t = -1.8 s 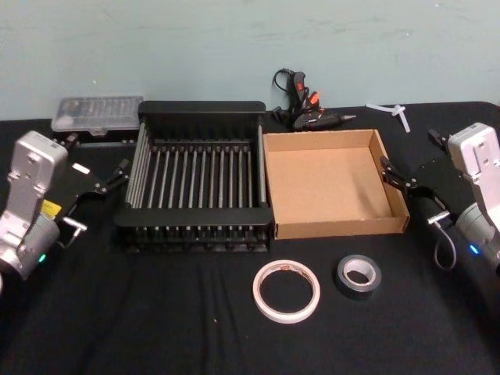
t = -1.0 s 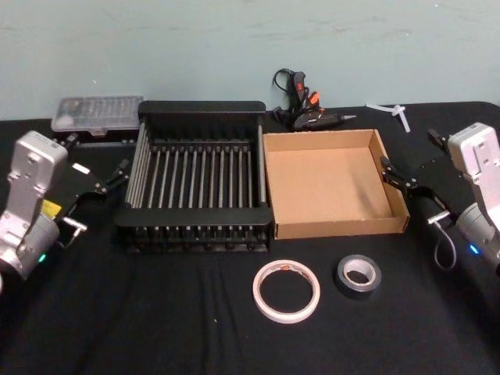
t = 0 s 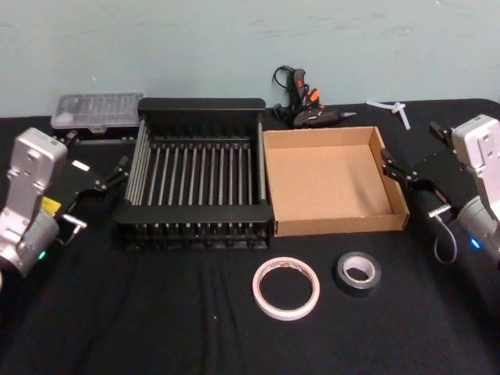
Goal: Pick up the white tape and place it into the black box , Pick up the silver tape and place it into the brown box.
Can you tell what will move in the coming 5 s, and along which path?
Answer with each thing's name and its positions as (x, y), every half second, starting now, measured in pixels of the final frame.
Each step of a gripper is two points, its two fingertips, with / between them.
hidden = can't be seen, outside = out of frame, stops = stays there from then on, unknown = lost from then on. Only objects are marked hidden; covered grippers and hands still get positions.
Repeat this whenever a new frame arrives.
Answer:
robot's right gripper: (385, 146)/(430, 123) (383, 148)/(429, 127) (379, 173)/(424, 153) (374, 202)/(418, 182) (371, 231)/(415, 212) (370, 251)/(413, 233) (365, 261)/(407, 243) (361, 260)/(402, 242) (356, 258)/(397, 241) stops

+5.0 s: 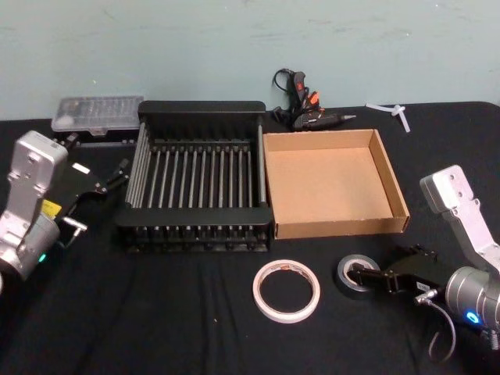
silver tape roll: (358, 276) (359, 273) (362, 269) (366, 265) (367, 252) (373, 220) (370, 180) (360, 160) (350, 141) (346, 149) (341, 157)
robot's right gripper: (356, 260)/(396, 243) (362, 257)/(389, 246) (372, 253)/(381, 250) (373, 250)/(381, 247) (373, 237)/(381, 234) (380, 205)/(388, 202) (379, 165)/(387, 161) (370, 135)/(378, 131) (360, 125)/(368, 122) (349, 137)/(357, 134) (348, 143)/(356, 139)

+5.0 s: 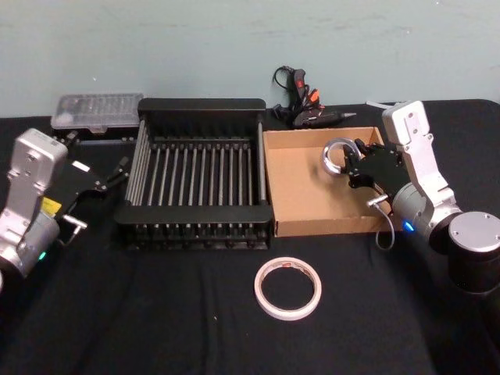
robot's right gripper: (348, 143)/(356, 139) (342, 144)/(360, 136) (333, 148)/(370, 132) (331, 149)/(372, 131) (333, 146)/(374, 129) (331, 158)/(373, 139) (327, 195)/(369, 173) (325, 232)/(365, 209) (313, 262)/(352, 238) (301, 270)/(338, 246) (293, 272)/(330, 247)

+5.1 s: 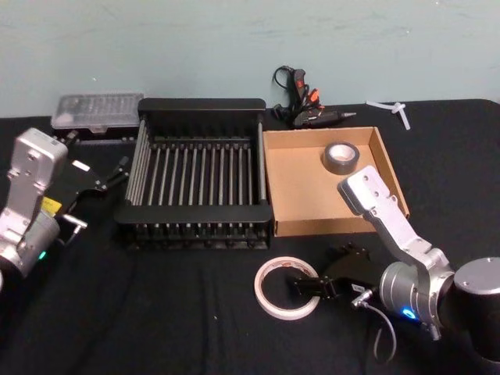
white tape roll: (287, 290) (287, 290) (287, 290) (287, 290) (287, 290) (290, 291) (292, 293) (290, 280) (298, 245) (294, 196) (281, 159)
robot's right gripper: (292, 272)/(329, 247) (289, 274)/(326, 250) (289, 276)/(326, 251) (290, 276)/(325, 251) (297, 270)/(318, 256) (307, 265)/(312, 262) (307, 265)/(311, 262) (305, 254)/(309, 251) (315, 217)/(319, 214) (317, 167)/(322, 164) (305, 130)/(310, 127)

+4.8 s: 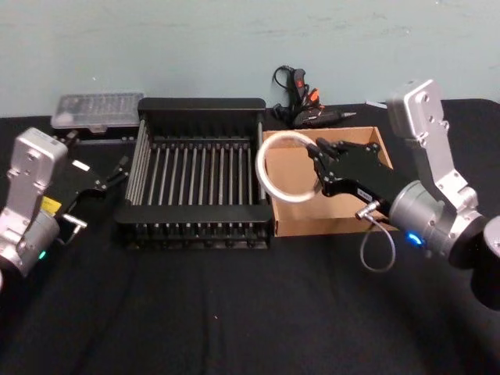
white tape roll: (291, 166) (266, 148) (241, 130) (217, 140) (212, 150) (217, 150) (224, 144) (225, 138) stops
robot's right gripper: (312, 143)/(317, 140) (293, 115)/(298, 112) (259, 104)/(264, 101) (233, 114)/(237, 110) (225, 126)/(229, 123) (225, 126)/(230, 122) (216, 132)/(236, 114) (209, 139)/(244, 107) (209, 139)/(244, 107) (228, 125)/(266, 94) (296, 114)/(340, 86)

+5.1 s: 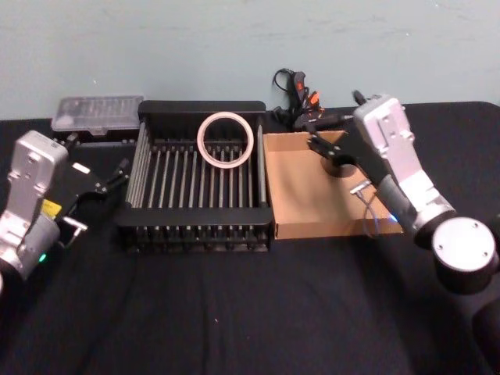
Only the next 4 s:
white tape roll: (225, 139) (225, 139) (225, 139) (225, 153) (225, 157) stops
robot's right gripper: (309, 116)/(354, 89) (349, 142)/(394, 119) (354, 153)/(398, 132) stops

